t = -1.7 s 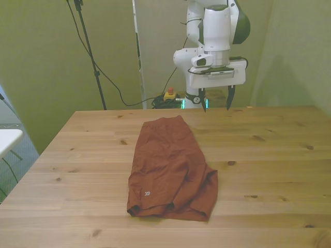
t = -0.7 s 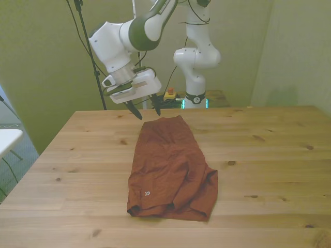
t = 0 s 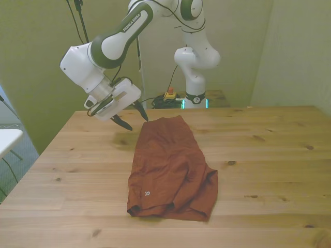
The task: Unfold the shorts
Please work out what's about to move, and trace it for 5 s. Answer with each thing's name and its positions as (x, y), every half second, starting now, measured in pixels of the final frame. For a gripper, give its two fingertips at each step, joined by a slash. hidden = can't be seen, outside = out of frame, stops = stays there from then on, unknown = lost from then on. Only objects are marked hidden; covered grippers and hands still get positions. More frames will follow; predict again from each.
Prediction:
rust-orange shorts: (170, 174) (170, 174) (170, 174) (171, 174) (172, 173) (173, 172) (174, 170) (177, 168) (181, 166) stops
gripper: (132, 128)/(147, 119) (139, 127)/(153, 117) (143, 127)/(154, 120) (146, 126)/(151, 122) (147, 123)/(147, 123) (167, 115)/(167, 115) (195, 100)/(195, 100) (212, 103)/(212, 103) (230, 108)/(230, 108) (231, 112)/(234, 110) (223, 118)/(234, 113)

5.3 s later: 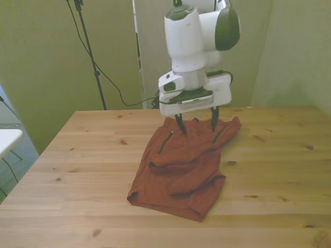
rust-orange shorts: (182, 166) (182, 166) (182, 166) (182, 166) (182, 166) (182, 166) (182, 166) (183, 166) (183, 166) (190, 166) (204, 169)
gripper: (189, 134)/(212, 129) (163, 133)/(186, 139) (141, 133)/(156, 147) (148, 138)/(164, 153) (158, 149)/(176, 163) (158, 151)/(174, 162) (163, 154)/(170, 159) (165, 156)/(166, 156) (192, 153)/(192, 153) (242, 157)/(242, 157) (288, 166)/(288, 166)

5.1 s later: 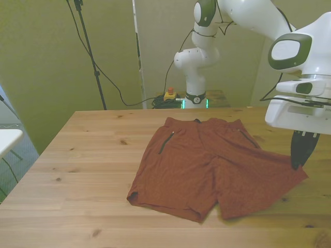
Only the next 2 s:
gripper: (295, 166)/(295, 166) (293, 169)/(294, 169) (280, 171)/(291, 172) (272, 159)/(297, 161) (228, 118)/(253, 127)

